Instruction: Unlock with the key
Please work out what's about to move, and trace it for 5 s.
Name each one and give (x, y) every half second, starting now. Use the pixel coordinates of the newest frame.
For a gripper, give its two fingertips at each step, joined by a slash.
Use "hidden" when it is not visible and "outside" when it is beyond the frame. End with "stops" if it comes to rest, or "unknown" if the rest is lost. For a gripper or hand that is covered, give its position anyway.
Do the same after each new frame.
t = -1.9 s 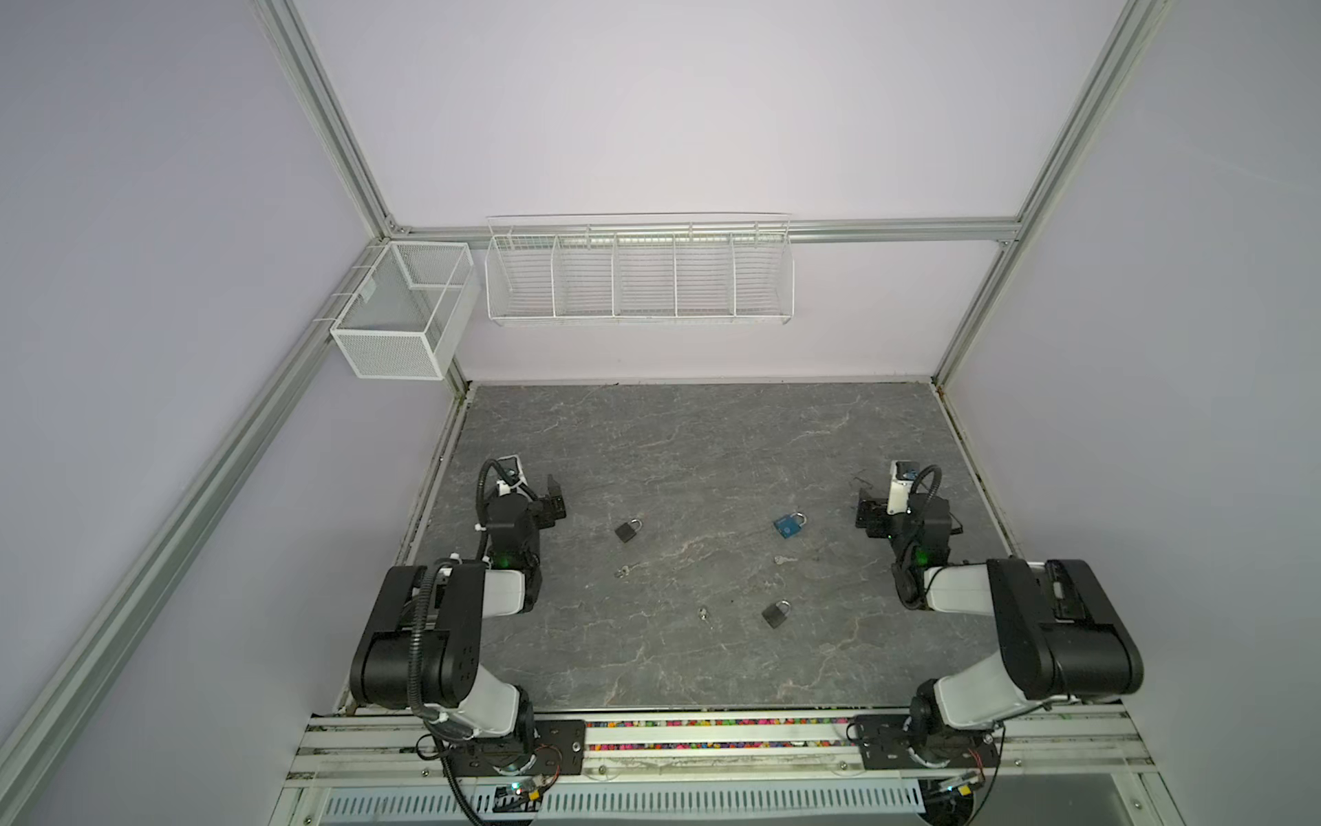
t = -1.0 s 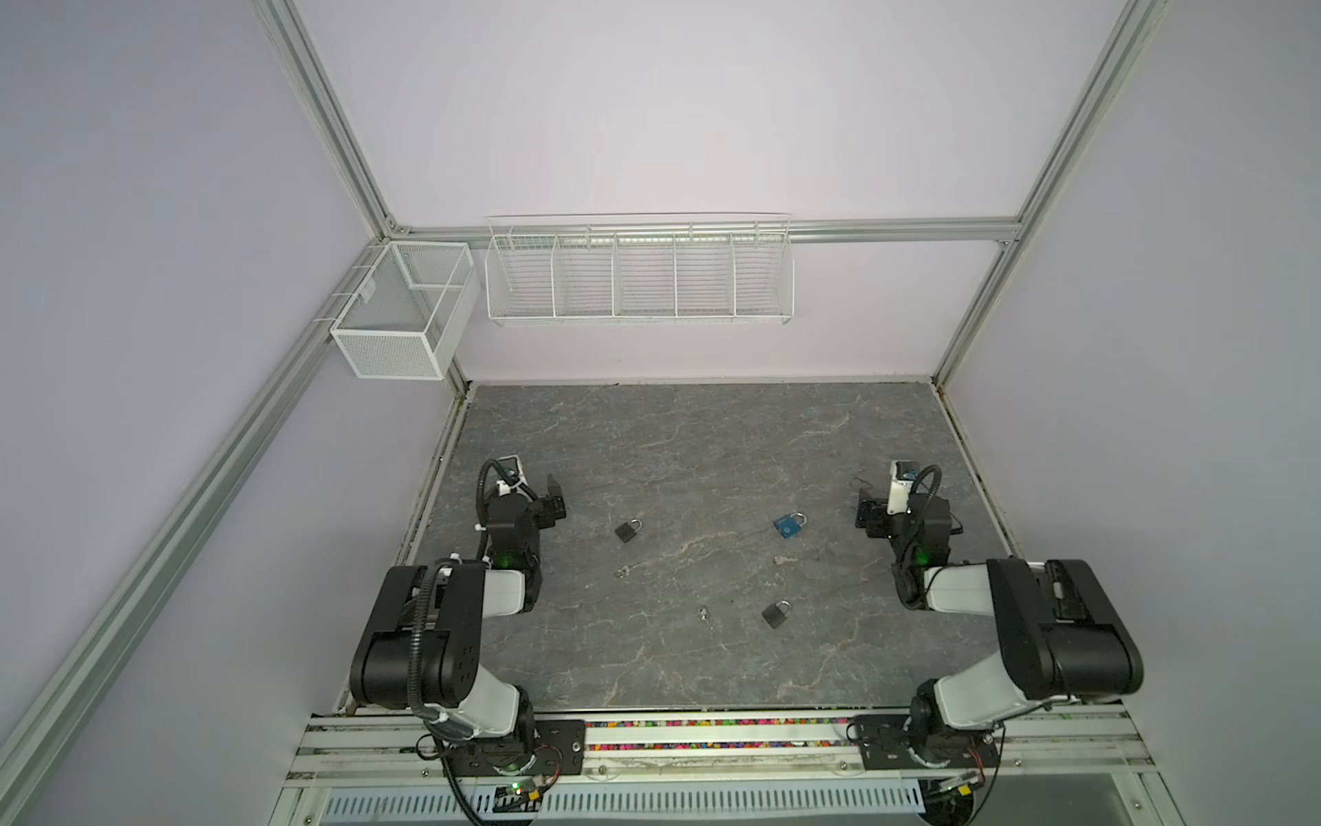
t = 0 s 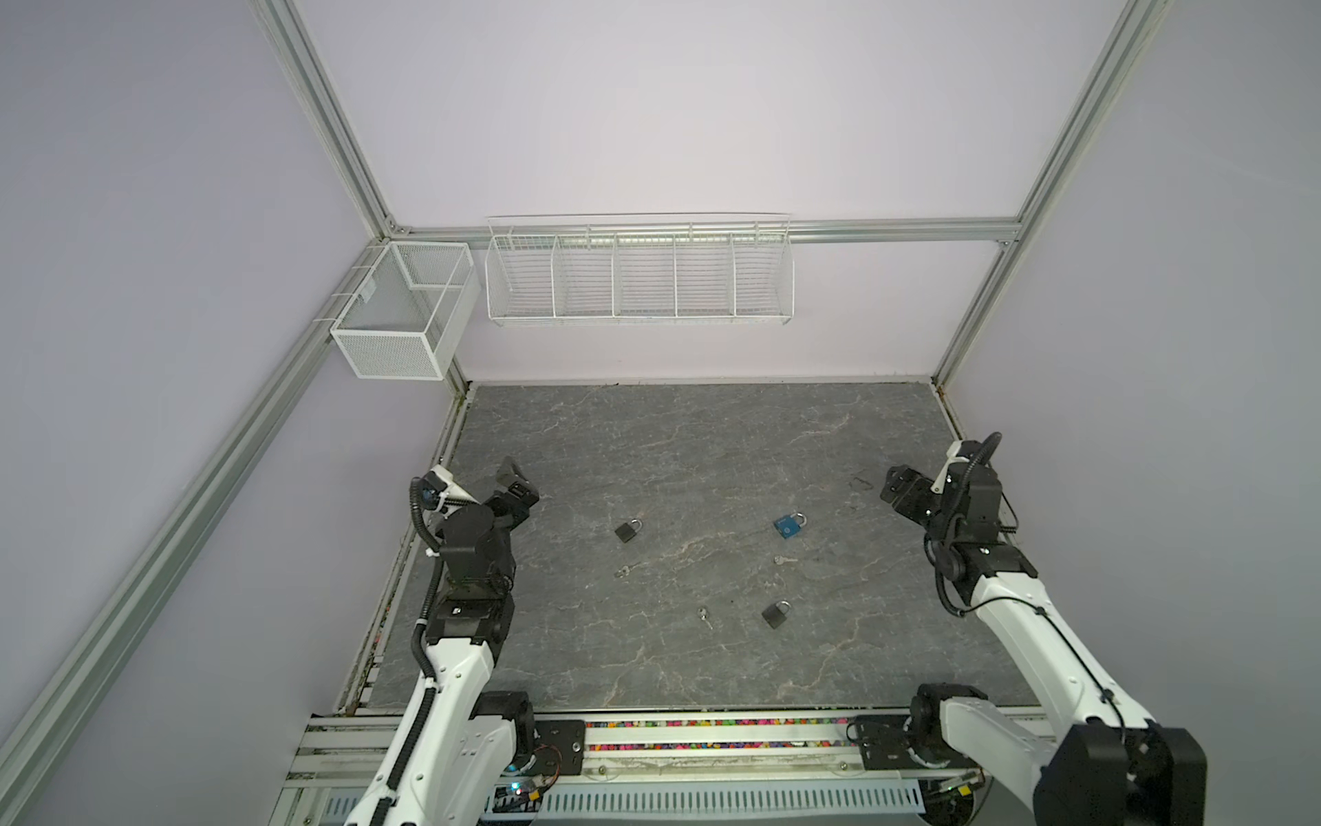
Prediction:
small silver key: (704, 611) (704, 611) (704, 611) hidden hidden hidden hidden hidden hidden hidden (716, 555)
left gripper: (508, 460)/(535, 491) (549, 498)/(561, 518) (595, 536)/(613, 556) (595, 551)/(615, 569) (591, 553)/(613, 570) (591, 553)/(613, 569) (591, 551)/(613, 568) (592, 550)/(613, 566) (593, 547)/(615, 563) (594, 543)/(617, 560) (638, 520)/(654, 533)
right gripper: (881, 491)/(900, 467) (807, 525)/(822, 504) (723, 592)/(737, 574) (698, 613)/(712, 598) (696, 615)/(708, 603) (697, 615)/(707, 604) (698, 614)/(706, 607) (699, 613)/(704, 609) (700, 601)/(704, 597) (700, 586)/(704, 582) (718, 558)/(720, 553)

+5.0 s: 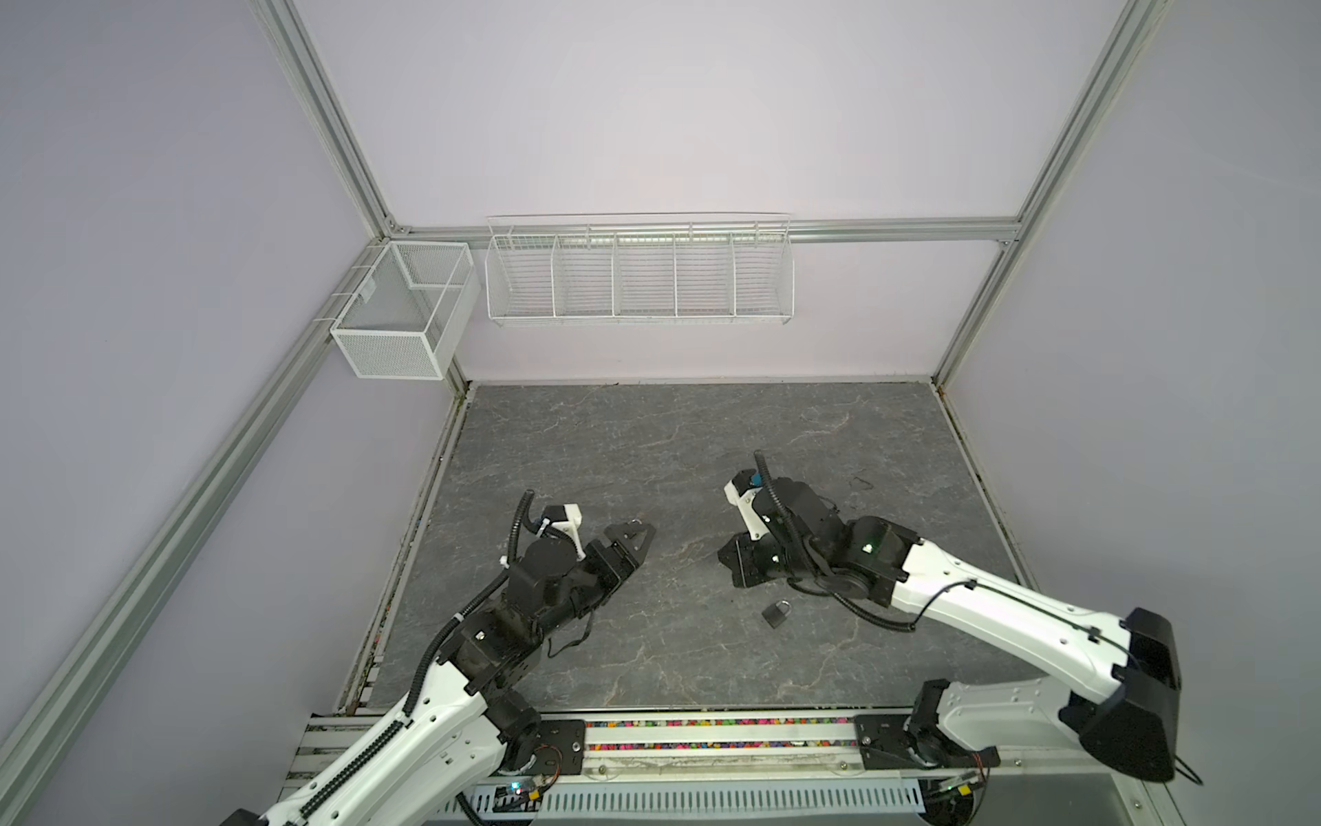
small silver key: (716, 555) (706, 525) (687, 504) (675, 496) (674, 497) (677, 499) (679, 503) (692, 495) (715, 496) (726, 496) (727, 494)
left gripper: (638, 520)/(654, 533) (683, 500)/(675, 541) (680, 485)/(684, 528) (672, 472)/(684, 515) (667, 478)/(678, 507) (668, 491)/(674, 501) (670, 498)/(675, 503) (682, 478)/(686, 487) (706, 478)/(711, 487) (717, 478)/(722, 486) (720, 474)/(724, 484)
right gripper: (718, 558)/(720, 553) (708, 527)/(710, 522) (689, 506)/(691, 502) (677, 498)/(679, 494) (678, 499)/(680, 495) (681, 501)/(683, 497) (683, 505)/(685, 499) (700, 507)/(716, 495) (715, 517)/(728, 501) (722, 516)/(730, 501) (724, 511)/(732, 497)

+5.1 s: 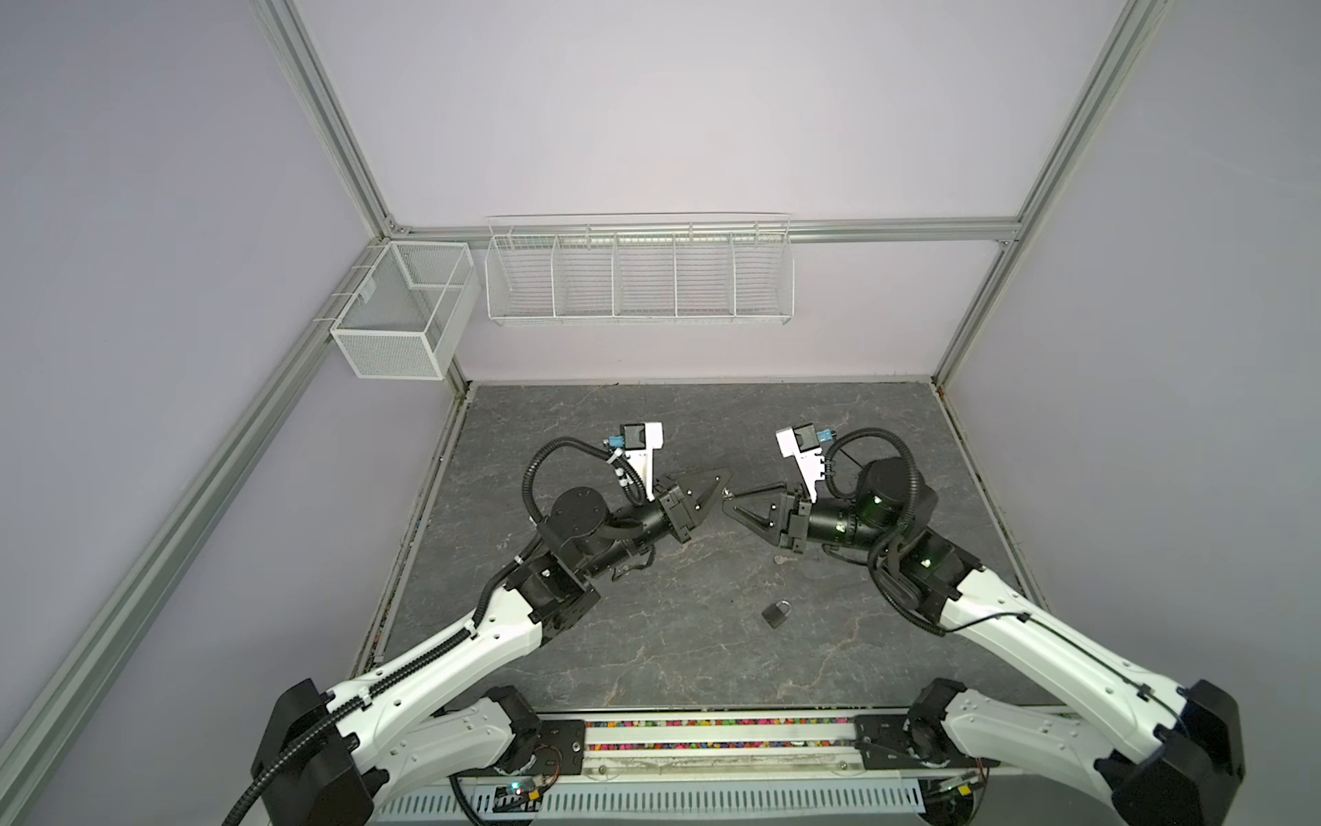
small silver key: (727, 494) (729, 491) (729, 492) (731, 495) (768, 517) (804, 538) (829, 550) (842, 558) (849, 560) stops
left gripper: (720, 473)/(724, 483) (724, 471)/(727, 481) (722, 471)/(726, 481) (722, 476)/(726, 486) (739, 520)/(744, 530) (757, 564)/(763, 574) (785, 597)/(785, 615) (796, 603)/(786, 626) (792, 604)/(779, 626) stops
right gripper: (724, 510)/(733, 496) (725, 508)/(733, 494) (727, 508)/(735, 494) (729, 503)/(733, 497) (770, 528)/(773, 522) (810, 552)/(812, 546) (836, 566)/(838, 560) (848, 574)/(851, 568) (855, 574)/(857, 568) stops

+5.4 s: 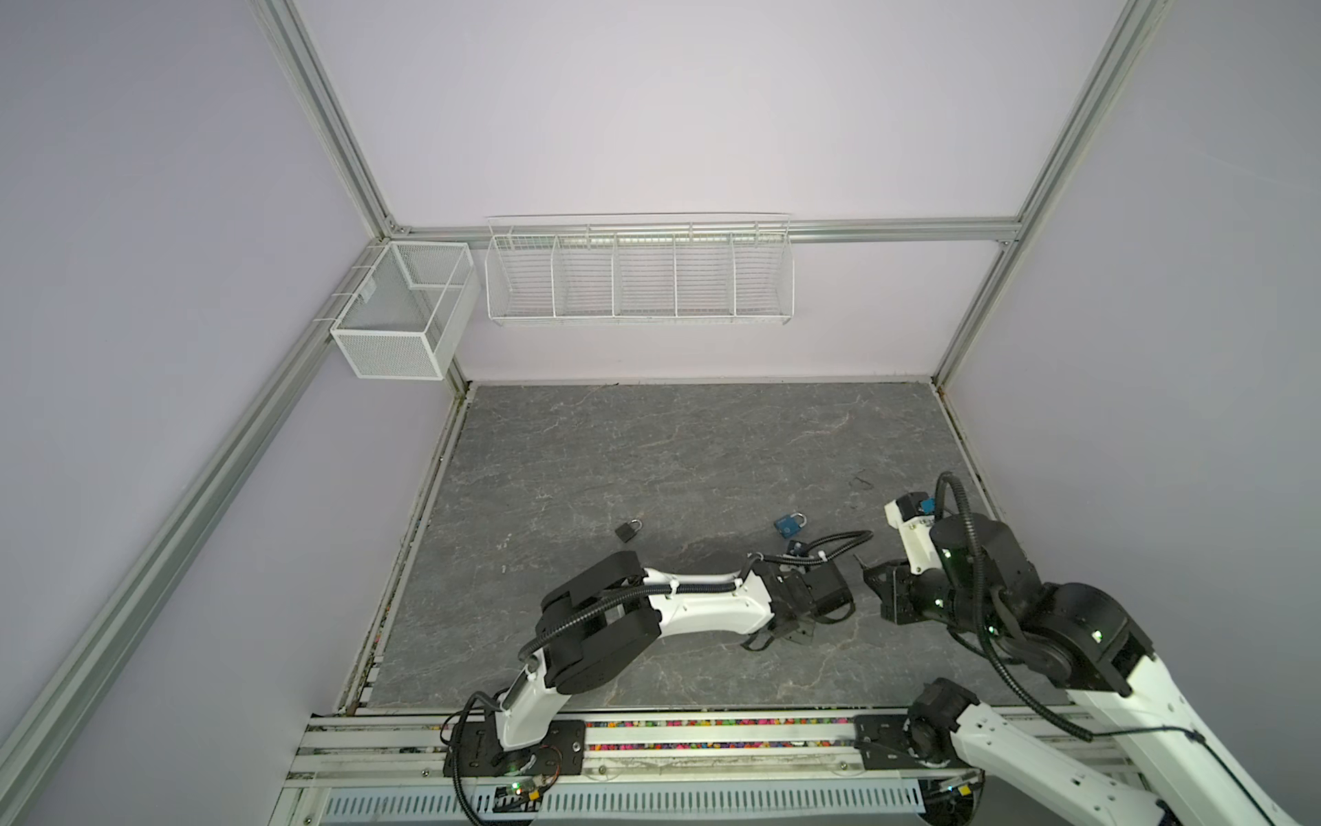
small silver key: (859, 562) (859, 562) (859, 562) (852, 565) (802, 572) (747, 581) (724, 577) (711, 572) (707, 570) stops
left gripper: (784, 607)/(774, 622) (782, 609)/(774, 619) (782, 607)/(774, 617) (775, 585)/(778, 595) (738, 570)/(742, 581) (699, 553)/(705, 563) (692, 548)/(699, 559) stops
right gripper: (863, 576)/(865, 570) (863, 576)/(865, 570) (863, 576)/(865, 570) (856, 578)/(858, 572) (807, 583)/(809, 577) (753, 591)/(755, 586) (730, 587)/(733, 583) (715, 582)/(719, 578) (711, 580)/(714, 576) stops

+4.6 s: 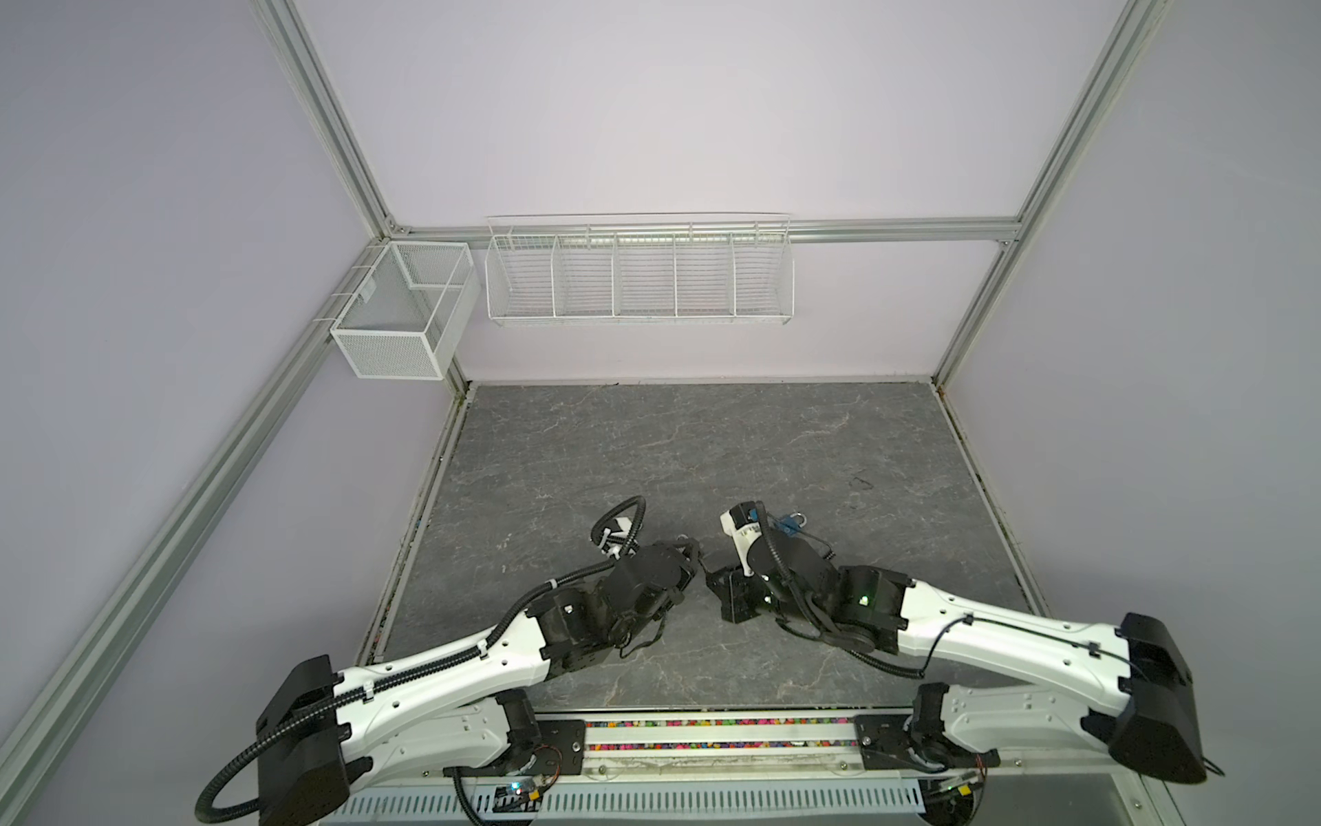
right gripper: (706, 578)/(708, 574) (709, 572)/(711, 566) (709, 569)/(711, 563) (706, 572)/(709, 566) (703, 572)/(707, 566) (702, 568)/(704, 562) (698, 563)/(702, 558) (698, 558)/(702, 553) stops

